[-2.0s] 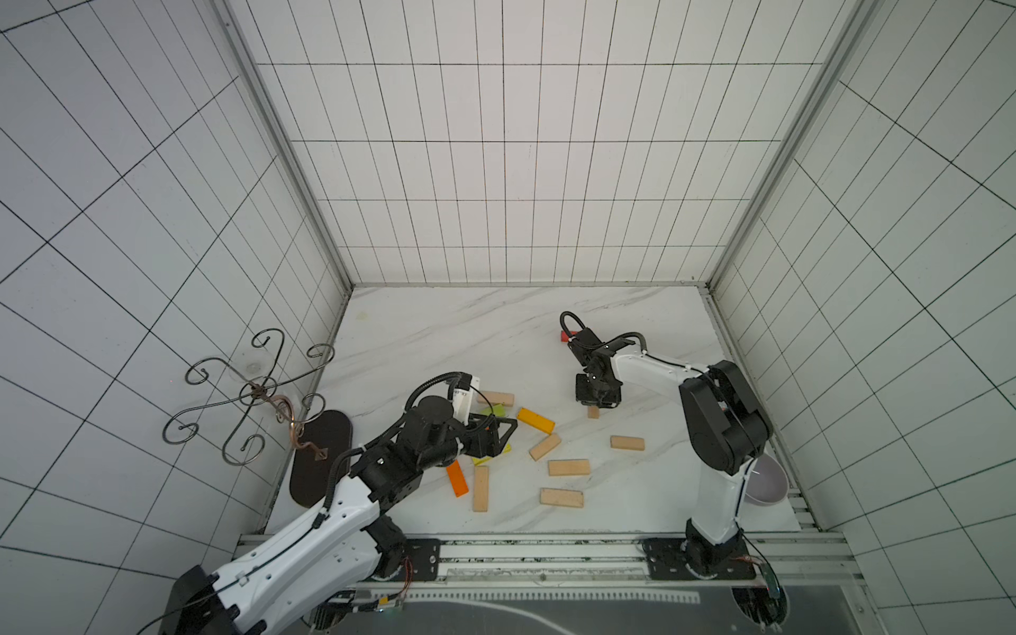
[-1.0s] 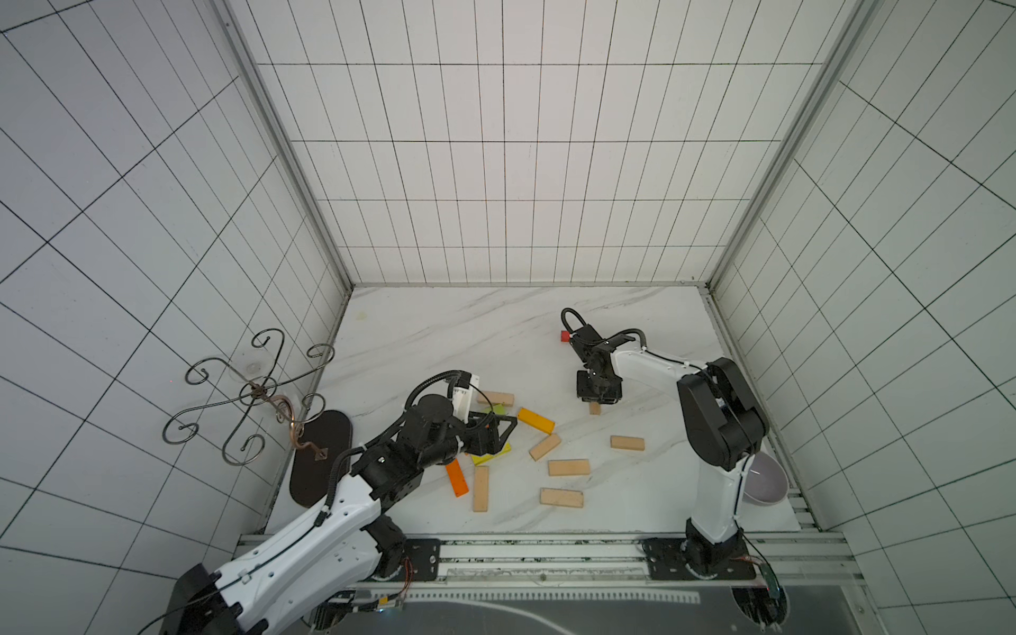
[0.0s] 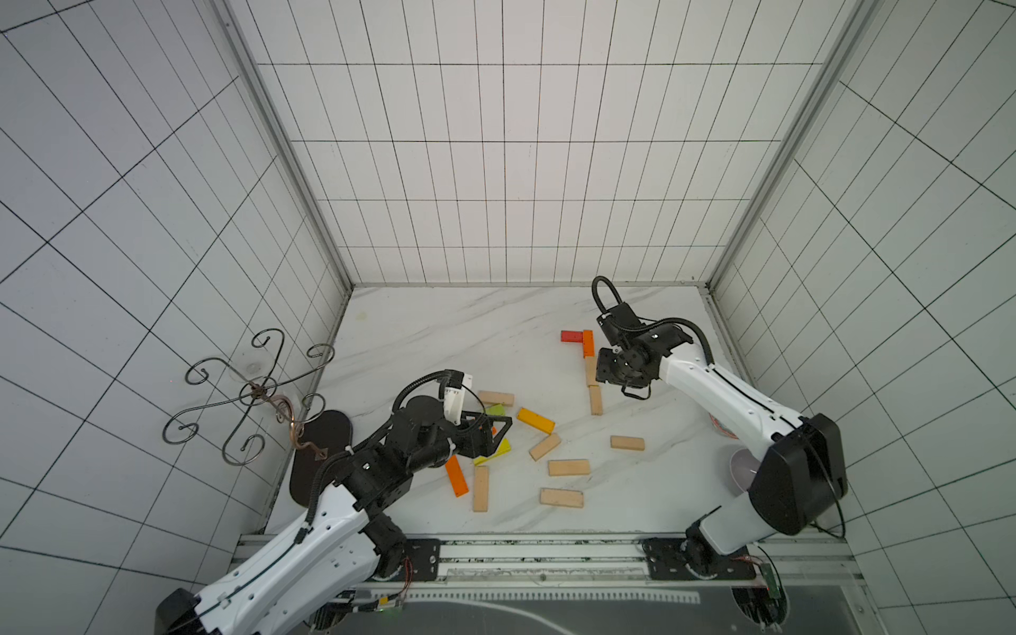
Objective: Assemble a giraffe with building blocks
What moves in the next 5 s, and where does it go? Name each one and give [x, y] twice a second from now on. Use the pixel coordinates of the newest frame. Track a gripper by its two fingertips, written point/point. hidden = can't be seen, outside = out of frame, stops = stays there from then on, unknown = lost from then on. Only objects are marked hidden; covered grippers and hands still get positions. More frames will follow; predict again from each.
long wooden block: [568, 467] [568, 467] [568, 467] [568, 467] [568, 467] [568, 467] [570, 462] [579, 441] hidden [633, 376] hidden
robot's left gripper: [482, 416]/[510, 421] [480, 420]/[508, 425] [473, 427]/[501, 433] [483, 426]/[509, 432] [496, 444]/[519, 448] [497, 445]/[520, 448] [496, 446]/[518, 450] [494, 445]/[517, 449] [494, 433]/[518, 437] [500, 437]/[525, 442] [504, 433]/[529, 440]
robot's right gripper: [601, 373]/[623, 377] [589, 403]/[611, 406] [558, 428]/[573, 412] [575, 462]/[575, 440] [572, 468]/[570, 448] [569, 472]/[567, 452] [570, 479]/[569, 459] [574, 458]/[576, 446] [609, 375]/[620, 372] [627, 363]/[634, 373] [631, 377]/[633, 388]

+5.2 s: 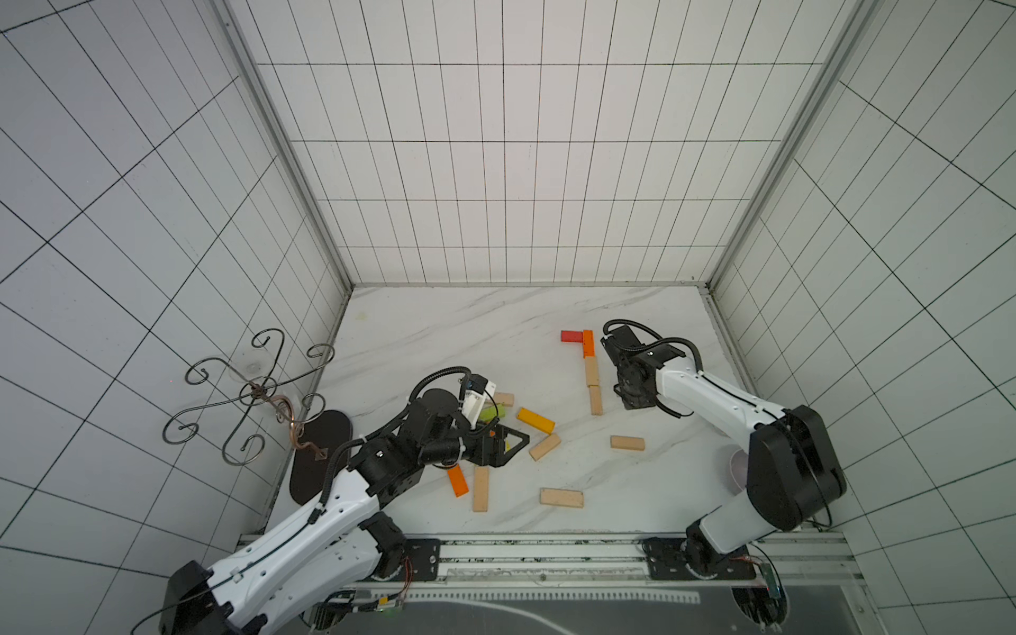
robot's right gripper: [633, 384]/[635, 395] [632, 395]/[634, 406] [630, 403]/[631, 413] [628, 399]/[632, 419] [630, 376]/[645, 404] [632, 351]/[659, 367] [626, 382]/[659, 398] [624, 397]/[653, 412] [621, 397]/[645, 412] stops

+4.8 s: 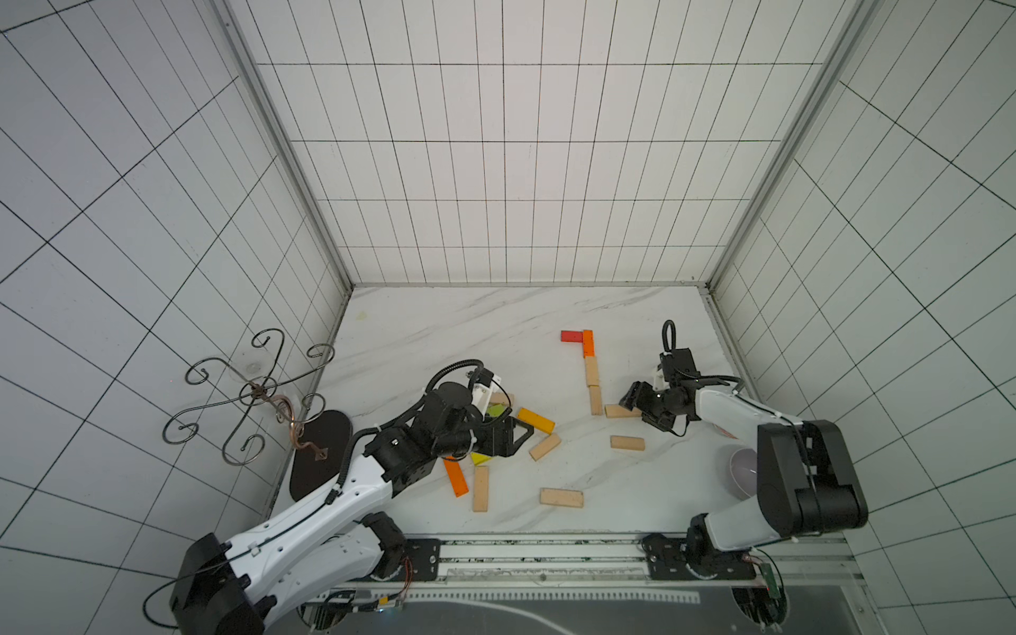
robot's right gripper: [619, 403]/[641, 418] [606, 404]/[630, 422] [595, 402]/[616, 421] [592, 398]/[613, 417] [600, 410]/[624, 429] [617, 415]/[645, 432] [620, 407]/[648, 419] [615, 406]/[641, 415] [613, 405]/[638, 413] [611, 404]/[636, 411] [624, 384]/[653, 392]

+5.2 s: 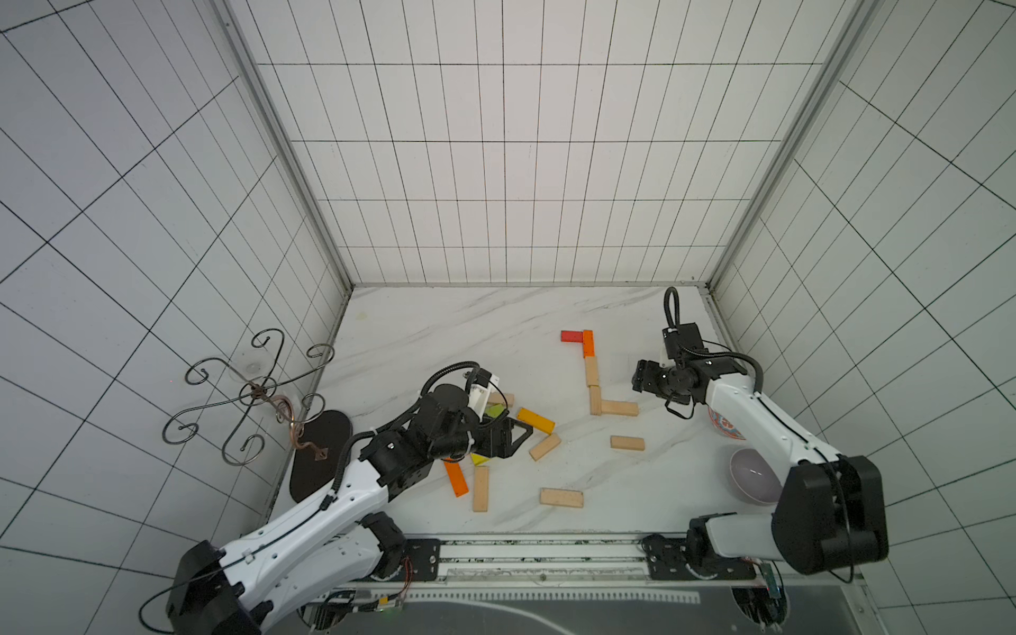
short wooden block: [627, 443] [627, 443] [627, 443] [627, 443] [628, 444] [629, 444] [653, 437] [664, 426] [661, 414] [658, 405] [655, 405]
robot's right gripper: [633, 380]/[662, 389] [631, 389]/[657, 401] [628, 393]/[645, 416] [628, 415]/[643, 441] [622, 432]/[633, 451] [623, 440]/[628, 449] [654, 428]/[657, 437] [665, 420]/[667, 428] [660, 406]/[661, 414] [654, 402]/[655, 410] [651, 399]/[653, 412]

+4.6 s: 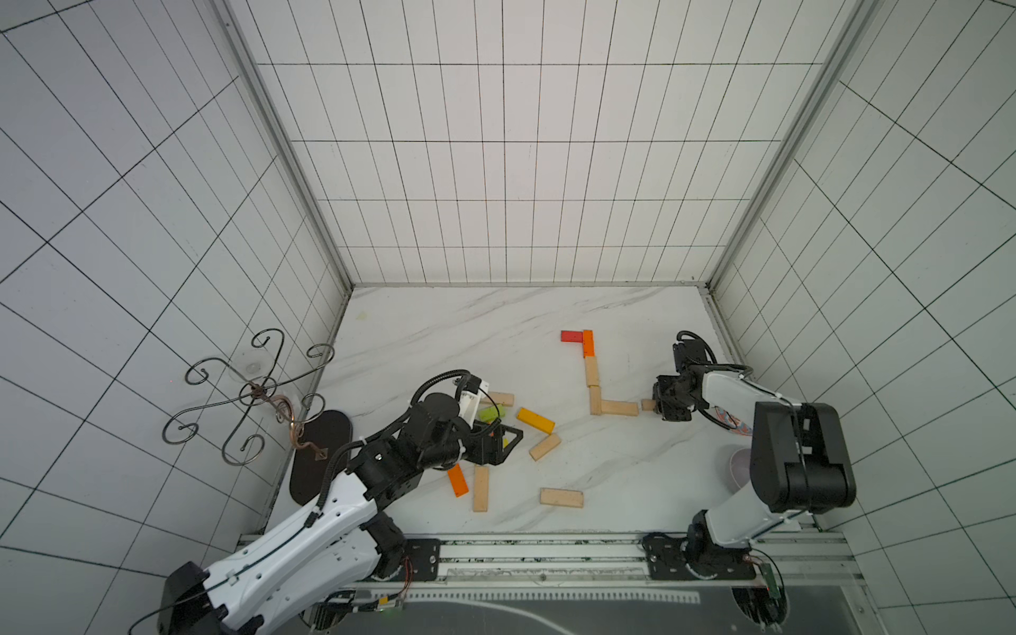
robot's left gripper: [493, 428]/[522, 434] [492, 427]/[521, 434] [492, 427]/[520, 433] [491, 426]/[520, 433] [491, 426]/[519, 433] [490, 427]/[518, 434] [487, 427]/[515, 434] [479, 426]/[508, 432] [468, 442]/[497, 443] [462, 462]/[493, 460] [463, 462]/[494, 459]
robot's right gripper: [653, 401]/[654, 410] [651, 398]/[653, 413] [649, 402]/[650, 412] [649, 403]/[650, 414] [648, 403]/[650, 416] [651, 400]/[653, 418] [662, 386]/[667, 406] [653, 358]/[667, 371] [608, 386]/[625, 388] [573, 442]/[590, 433] [552, 489]/[572, 473]

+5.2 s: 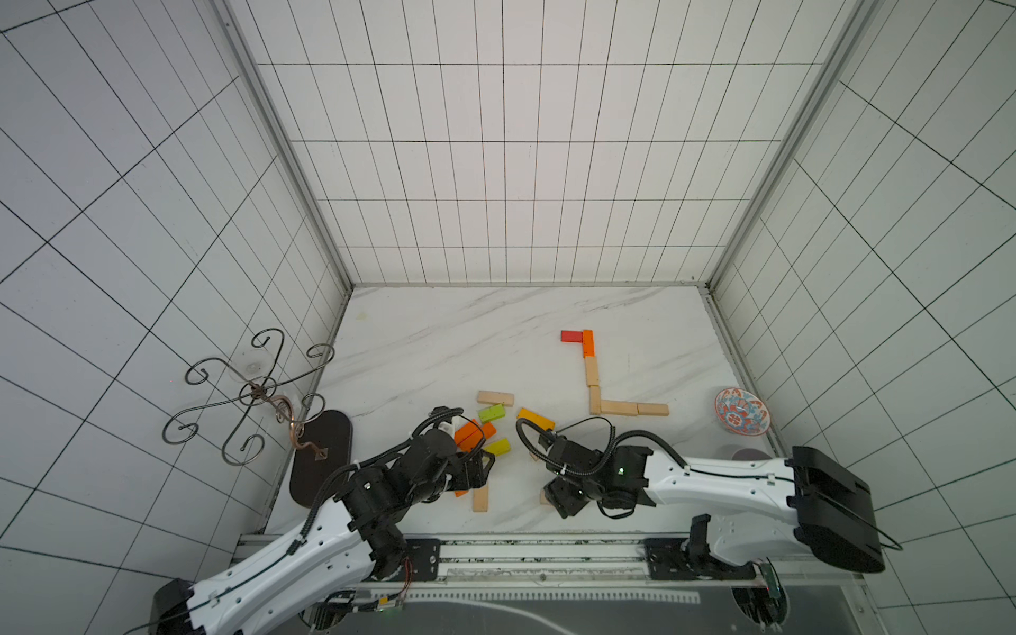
long wooden block: [560, 497] [562, 498] [581, 490] [597, 476] [598, 462] [596, 449] [594, 441] stops
robot's left gripper: [463, 461]/[493, 458] [463, 461]/[494, 458] [464, 459]/[495, 457] [476, 444]/[507, 445] [499, 437]/[529, 447] [504, 427]/[533, 438] [502, 422]/[531, 431] stops
robot's right gripper: [548, 497]/[569, 478] [549, 511]/[569, 491] [567, 494]/[576, 490] [596, 472]/[606, 475] [597, 459]/[607, 462] [593, 446]/[604, 449] [592, 438]/[603, 442] [589, 434]/[603, 439] [591, 432]/[602, 435] stops

